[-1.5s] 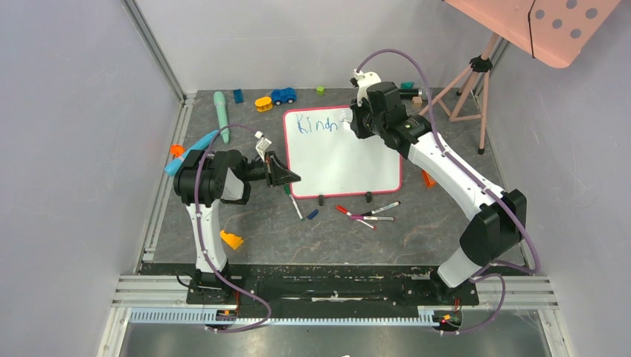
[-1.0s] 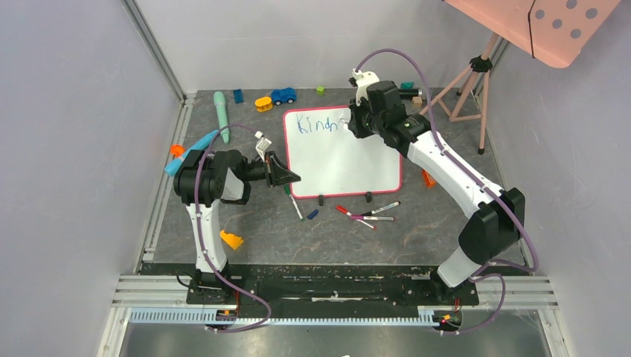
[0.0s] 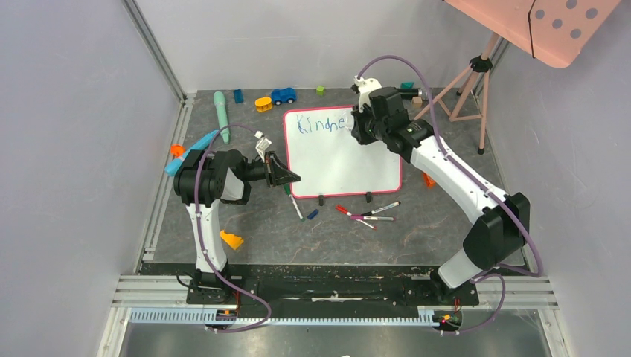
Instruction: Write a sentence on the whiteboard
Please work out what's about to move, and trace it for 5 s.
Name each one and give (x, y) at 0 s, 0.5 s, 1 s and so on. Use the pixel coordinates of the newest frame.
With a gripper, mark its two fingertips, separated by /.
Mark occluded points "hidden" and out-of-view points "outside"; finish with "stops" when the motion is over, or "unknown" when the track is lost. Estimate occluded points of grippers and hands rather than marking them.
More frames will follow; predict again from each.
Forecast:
white marker with blue ink: (356, 131) (358, 128) (360, 125) (360, 123) (358, 124) (358, 127) (359, 130) (359, 132) (363, 127) (367, 122) (368, 121)
robot's right gripper: (355, 131)/(356, 131) (355, 129)/(355, 129) (360, 125)/(360, 125) (360, 123)/(361, 123) (357, 125)/(358, 124) (361, 128)/(362, 127) (360, 132)/(361, 132) (356, 132)/(357, 132) (365, 121)/(366, 121) stops

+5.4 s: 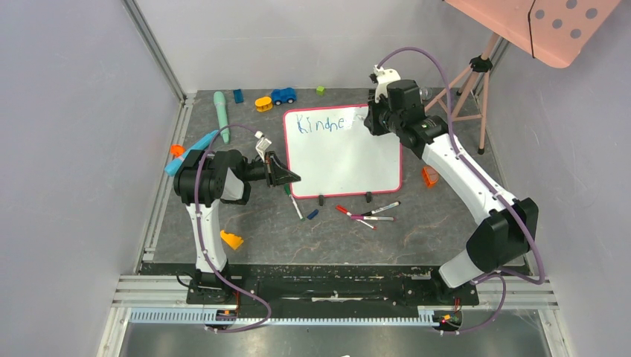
white marker with blue ink: (368, 121) (366, 120) (366, 121) (368, 123) (367, 126) (367, 129) (363, 131) (352, 139) (341, 149) (331, 154) (323, 150)
robot's right gripper: (368, 121)/(368, 121) (365, 121)/(366, 121) (366, 122)/(367, 121) (369, 123)/(369, 122) (370, 128)/(371, 128) (364, 129)/(365, 129) (361, 128)/(362, 128) (355, 139)/(356, 139) (340, 150)/(341, 149) (325, 155)/(326, 155) (320, 149)/(321, 149)

